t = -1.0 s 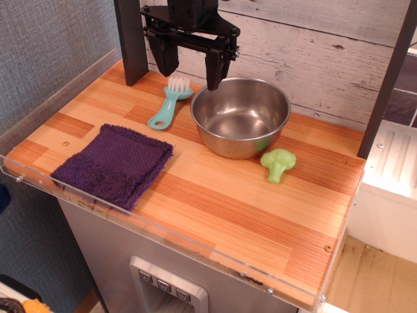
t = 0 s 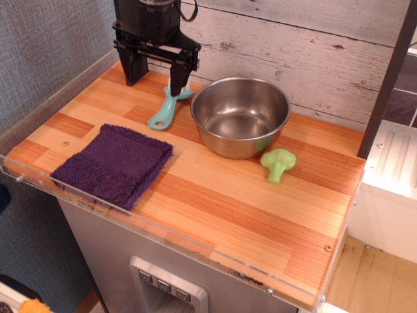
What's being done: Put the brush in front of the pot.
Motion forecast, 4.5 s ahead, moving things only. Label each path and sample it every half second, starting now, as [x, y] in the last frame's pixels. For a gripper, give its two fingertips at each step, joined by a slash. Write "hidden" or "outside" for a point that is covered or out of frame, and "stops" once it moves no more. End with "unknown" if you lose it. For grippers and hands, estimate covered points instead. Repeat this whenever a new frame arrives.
teal brush: [171, 103] [171, 103] [171, 103] [170, 103] [167, 96] [165, 77] [185, 75] [216, 127] [252, 192] [265, 200]
steel pot: [240, 117] [240, 114] [240, 111] [240, 109] [247, 111] [263, 119] stops
green toy broccoli: [278, 163] [278, 163] [278, 163] [278, 163] [286, 170] [307, 182] [321, 176] stops
black robot gripper: [131, 82]/[175, 95] [137, 89]/[177, 102] [143, 96]/[180, 108] [149, 104]/[183, 115] [154, 101]/[175, 108] [155, 83]/[173, 89] [172, 82]/[192, 88] [200, 134]/[222, 144] [236, 199]/[259, 211] [247, 203]/[276, 216]

